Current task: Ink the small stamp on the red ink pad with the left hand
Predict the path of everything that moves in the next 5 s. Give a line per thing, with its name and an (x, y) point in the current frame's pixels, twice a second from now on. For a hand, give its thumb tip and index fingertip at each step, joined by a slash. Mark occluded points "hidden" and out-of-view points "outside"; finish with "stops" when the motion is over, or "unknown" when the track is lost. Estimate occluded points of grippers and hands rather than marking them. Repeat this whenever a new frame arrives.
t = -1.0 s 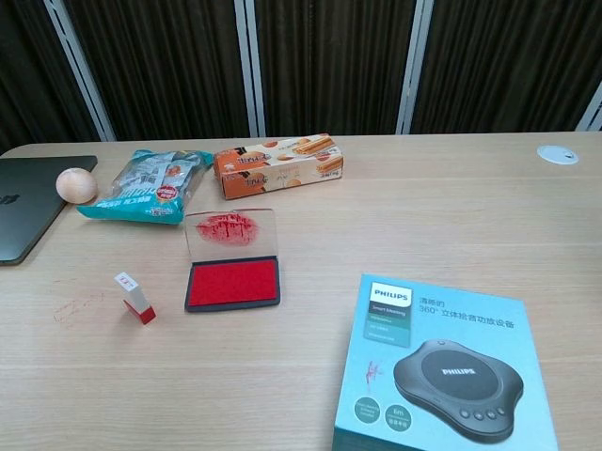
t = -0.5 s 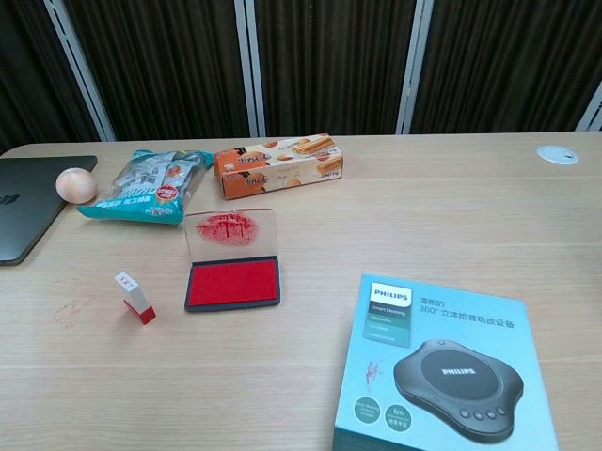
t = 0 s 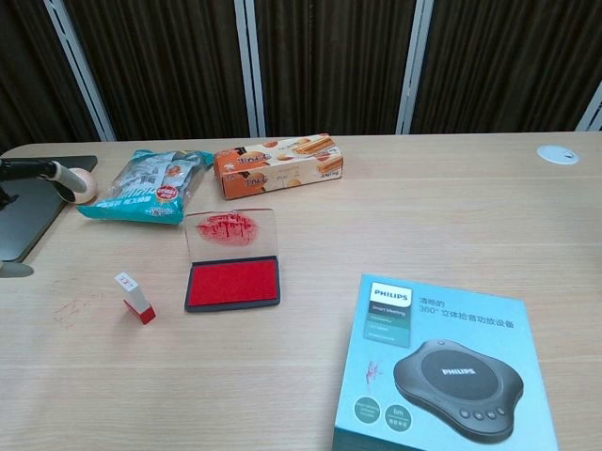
small white stamp with red base: (135, 298) (135, 298) (135, 298) (138, 297) (150, 280) (181, 258) (217, 257) (220, 270) (222, 272) (222, 272) (215, 253)
left robot hand: (32, 271)/(85, 189) (98, 293)/(133, 248) (123, 300)/(149, 272) (131, 297)/(145, 282) (145, 280)/(151, 269) (179, 256)/(184, 244) (218, 254)/(223, 242) (224, 267)/(227, 256) (229, 272)/(230, 260) (229, 272)/(230, 260) (220, 249)/(222, 238)

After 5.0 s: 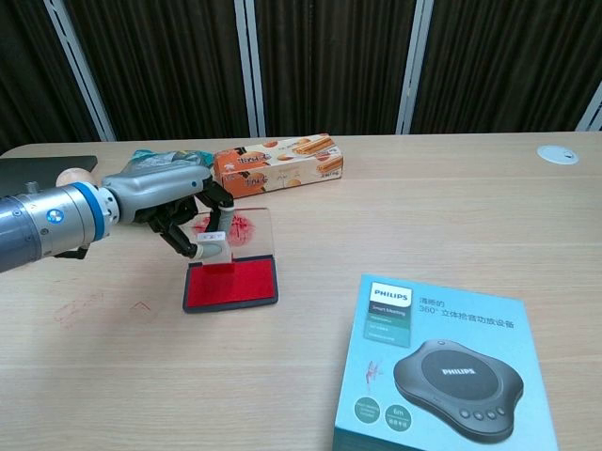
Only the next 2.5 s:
small white stamp with red base: (215, 253) (156, 270) (149, 281) (150, 288) stops
left robot hand: (220, 249)/(222, 238) (160, 266)/(164, 254) (150, 277)/(153, 266) (148, 282)/(157, 269) (132, 254)/(152, 228) (109, 217)/(136, 177)

